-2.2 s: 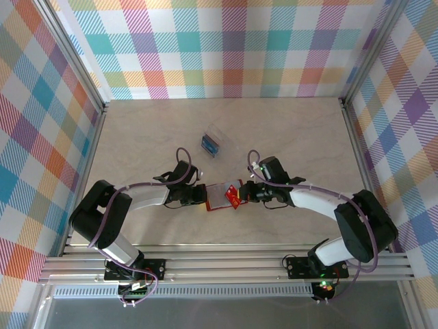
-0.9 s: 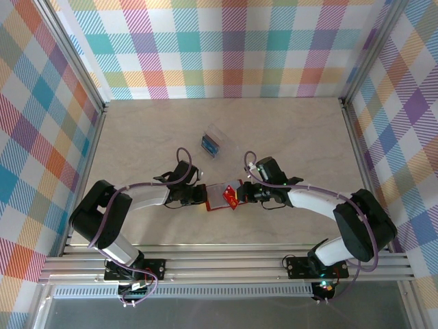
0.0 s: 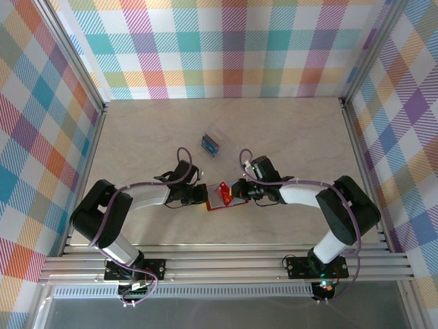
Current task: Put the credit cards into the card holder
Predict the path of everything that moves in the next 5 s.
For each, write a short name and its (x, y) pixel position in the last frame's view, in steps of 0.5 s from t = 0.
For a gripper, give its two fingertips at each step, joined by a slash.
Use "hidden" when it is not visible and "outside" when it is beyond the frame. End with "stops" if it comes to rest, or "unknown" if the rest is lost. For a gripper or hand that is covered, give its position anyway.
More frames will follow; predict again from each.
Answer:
robot's right gripper: (230, 193)/(230, 193) (228, 192)/(228, 192) (225, 194)/(225, 194) (222, 195)/(222, 195) (220, 196)/(222, 197) (218, 200)/(228, 200) (228, 191)/(234, 191) (231, 188)/(240, 187) (234, 189)/(236, 188) (233, 187)/(233, 187) (221, 190)/(223, 190)

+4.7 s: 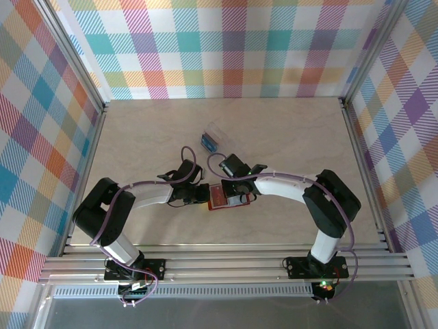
robot's right gripper: (229, 188)/(229, 188) (214, 193)/(219, 192) (211, 205)/(217, 204) (207, 204)/(214, 204) (221, 184)/(232, 183) (233, 199)/(247, 198) (233, 200)/(246, 199) (234, 198)/(247, 196) (228, 198)/(241, 197) (219, 198)/(231, 197) (209, 202)/(220, 201)

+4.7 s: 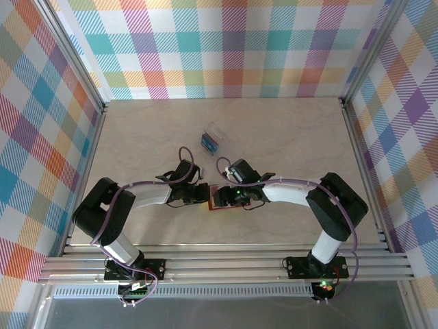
robot's left gripper: (209, 198)/(209, 198) (205, 198)/(205, 198) (202, 196)/(202, 196) (198, 194)/(199, 194) stops
robot's right gripper: (215, 202)/(226, 201) (208, 202)/(220, 201) (208, 198)/(220, 197) (208, 147)/(220, 145) (202, 136)/(212, 131) (204, 141)/(213, 136) (205, 139)/(213, 137) (206, 137)/(213, 136) (206, 138)/(214, 136) (205, 141)/(213, 138) (204, 141)/(211, 139)

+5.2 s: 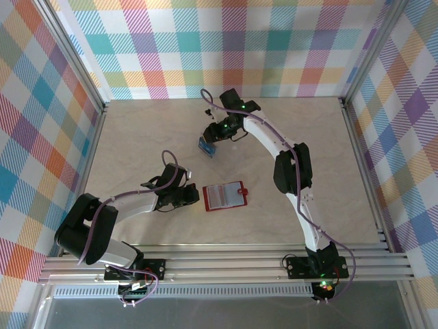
blue credit card: (207, 147) (206, 148) (205, 149) (205, 149) (205, 149) (205, 150) (204, 151) (203, 152) stops

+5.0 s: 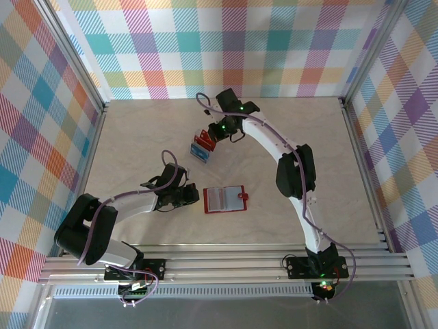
red credit card: (207, 140) (218, 135) (228, 131) (235, 132) (240, 169) (234, 180) (229, 192) (226, 196) (225, 196) stops
clear plastic card stand: (209, 149) (219, 143) (228, 138) stops
blue credit card: (200, 153) (211, 144) (221, 137) stops
dark red credit card: (203, 144) (215, 138) (227, 132) stops
robot's left gripper: (197, 197)/(197, 197) (197, 197)/(197, 197) (197, 197)/(197, 197) (199, 197)/(199, 197) (209, 200)/(211, 200) stops
robot's right gripper: (211, 137)/(211, 137) (220, 130)/(220, 130) (230, 128)/(230, 128) (240, 119)/(240, 119) (243, 169)/(243, 169) (234, 190)/(234, 190) (232, 193)/(232, 193) (232, 196)/(232, 196) (228, 194)/(228, 194) (228, 196)/(228, 196) (225, 197)/(225, 197)

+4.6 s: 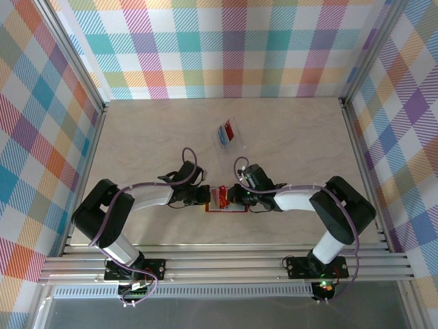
robot's right gripper: (227, 197)/(227, 197) (224, 198)/(225, 198) (223, 200)/(223, 200) (220, 200)/(228, 201) (221, 197)/(232, 197) (226, 195)/(238, 195) (235, 193)/(247, 192) (226, 184)/(236, 182) (229, 190)/(239, 188) (231, 192)/(237, 190) (227, 196)/(231, 195)

